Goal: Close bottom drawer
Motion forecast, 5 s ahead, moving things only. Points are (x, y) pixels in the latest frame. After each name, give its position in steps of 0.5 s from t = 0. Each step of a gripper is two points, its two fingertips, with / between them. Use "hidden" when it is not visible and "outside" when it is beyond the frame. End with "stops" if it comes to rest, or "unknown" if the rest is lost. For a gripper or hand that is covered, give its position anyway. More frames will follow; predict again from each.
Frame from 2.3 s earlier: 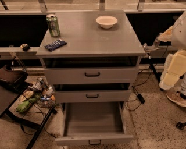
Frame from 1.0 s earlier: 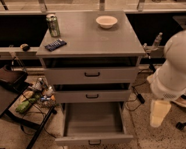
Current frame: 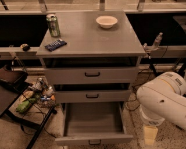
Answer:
robot gripper: (149, 144)/(144, 107) (143, 148)/(139, 117) (135, 147)/(133, 121) (128, 144)/(127, 123) (127, 143)/(126, 124) (125, 141)/(124, 125) (124, 141)/(123, 126) (121, 146)/(120, 132) (117, 148)/(116, 140) (114, 148)/(114, 141) (112, 148)/(111, 142)

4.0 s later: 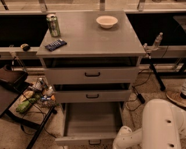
grey drawer with black handle: (94, 125) (94, 125) (94, 125) (94, 124) (94, 123) (94, 120) (93, 117) (93, 114) (93, 110) (93, 107) (93, 106)
robot gripper: (117, 148)/(116, 140) (114, 148)/(114, 141) (112, 148)/(111, 142) (110, 148)/(109, 142) (110, 144)/(109, 139) (107, 140)/(106, 135) (104, 135)/(104, 130) (101, 130)/(102, 126) (101, 123)/(102, 119) (99, 117)/(100, 114) (98, 115)/(99, 111)

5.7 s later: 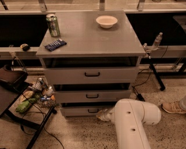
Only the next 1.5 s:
robot gripper: (96, 117)/(98, 113) (97, 117)/(98, 112) (102, 119)/(102, 111) (115, 125)/(115, 112)

